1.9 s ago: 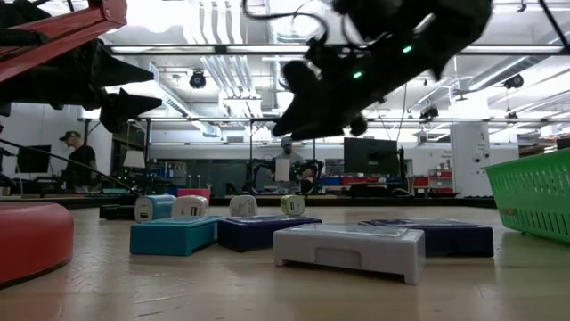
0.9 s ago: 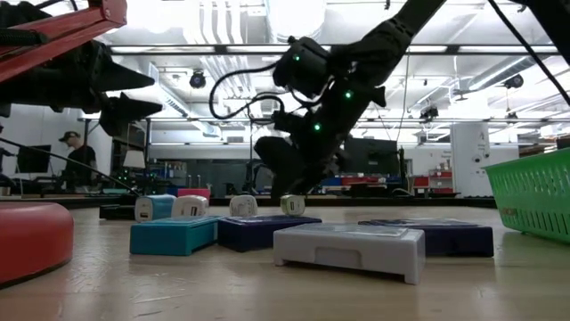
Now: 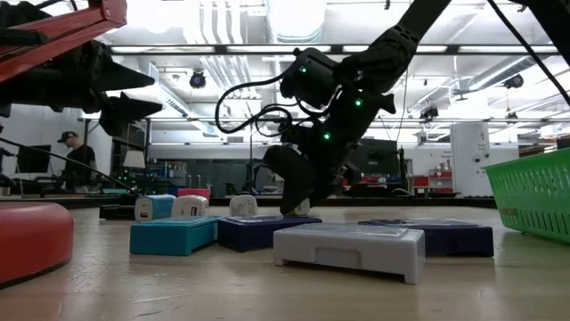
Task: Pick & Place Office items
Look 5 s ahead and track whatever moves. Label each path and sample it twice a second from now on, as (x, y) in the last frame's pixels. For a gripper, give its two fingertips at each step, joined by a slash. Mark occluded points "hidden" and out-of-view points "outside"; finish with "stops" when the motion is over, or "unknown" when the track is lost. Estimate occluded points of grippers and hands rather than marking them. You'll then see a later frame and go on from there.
green and white USB charger: (295, 206) (294, 206) (296, 205) (305, 147) (370, 83) (442, 99) (512, 133) (553, 159) hidden hidden hidden
robot's right gripper: (284, 212)/(298, 211) (287, 213)/(296, 212) (287, 212)/(297, 211) (292, 154)/(300, 155) (361, 86)/(361, 92) (509, 29)/(486, 50) outside outside/(553, 177) outside/(550, 176) outside/(541, 176) outside/(536, 160)

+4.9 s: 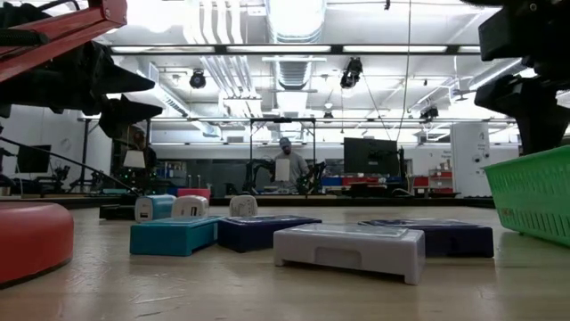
green and white USB charger: (243, 208) (243, 208) (243, 208) (243, 208) (243, 208) (243, 208) (213, 207) (213, 207) (211, 206) (209, 205) (205, 206)
robot's right gripper: outside/(539, 172) (482, 82)/(451, 87) (325, 77)/(325, 77) (277, 152)/(283, 147) (273, 171)/(274, 167) (259, 181)/(261, 178) (246, 206)/(248, 201) (232, 190)/(234, 185) (229, 213)/(221, 196) (218, 202)/(210, 185) (205, 220)/(198, 203)

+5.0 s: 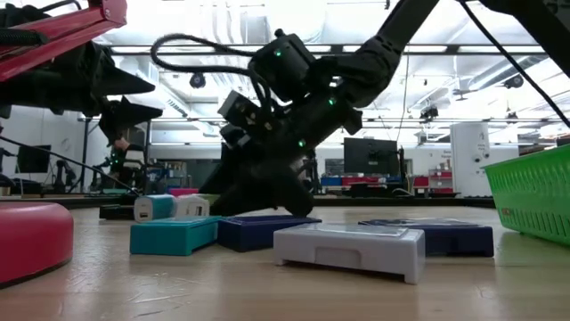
green and white USB charger: (205, 206) (203, 207) (202, 207) (204, 207) (256, 155) (368, 100) (456, 97) (527, 114) (555, 148) (558, 156) (554, 158)
robot's right gripper: (205, 220)/(198, 203) (208, 223)/(201, 207) (207, 221)/(203, 211) (210, 218)/(206, 208) (260, 158)/(255, 155) (376, 99)/(369, 106) (504, 58)/(481, 73) (553, 120)/(521, 128) outside/(568, 160) outside/(559, 162) outside/(554, 162)

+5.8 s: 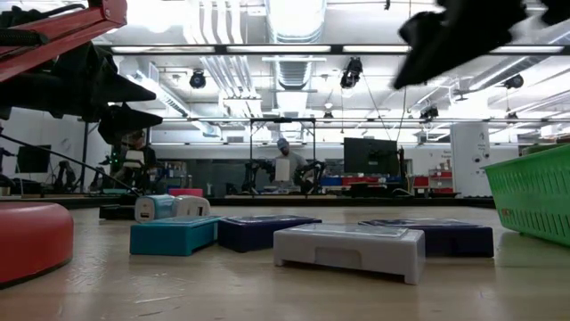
pink wall charger: (185, 201) (185, 201) (185, 201) (185, 201) (185, 201) (185, 201) (184, 201) (183, 201) (182, 201) (182, 201) (201, 177)
robot's right gripper: (407, 86)/(392, 90) (325, 124)/(332, 125) (300, 186)/(305, 184) (258, 195)/(265, 192) (225, 186)/(234, 184) (199, 195)/(209, 191) (185, 206)/(196, 201) (177, 194)/(188, 190) (179, 199)/(188, 195) (179, 199)/(188, 195) (200, 169)/(206, 166)

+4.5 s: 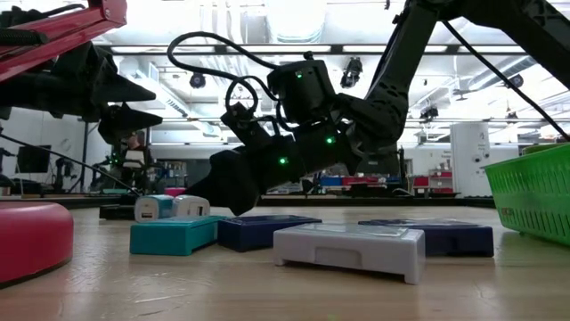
pink wall charger: (182, 201) (201, 177) (317, 128) (450, 93) (554, 69) hidden hidden hidden hidden hidden hidden
robot's right gripper: (179, 199)/(188, 195) (200, 169)/(206, 166) (319, 123)/(318, 126) (455, 55)/(444, 76) outside/(566, 85) outside outside outside outside (421, 55)/(395, 60) (279, 94)/(283, 106)

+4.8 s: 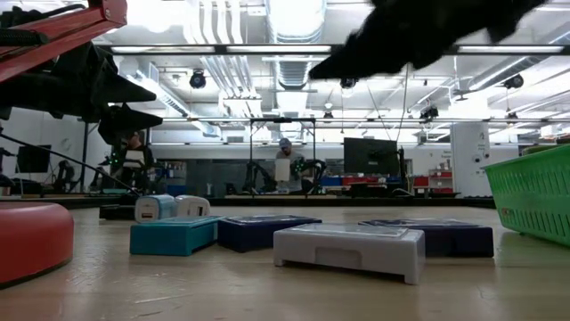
white USB charger: (191, 209) (191, 209) (191, 209) (191, 209) (191, 209) (191, 208) (190, 208) (191, 207) (191, 207) (206, 201) (250, 152)
robot's right gripper: (311, 75)/(307, 78) (262, 89)/(267, 106) (217, 135)/(226, 137) (177, 163)/(187, 160) (168, 172)/(176, 168) (160, 197)/(168, 193) (174, 212)/(181, 207) (174, 212)/(180, 207) (175, 213)/(180, 208) (181, 210)/(185, 205) (223, 141)/(222, 142)

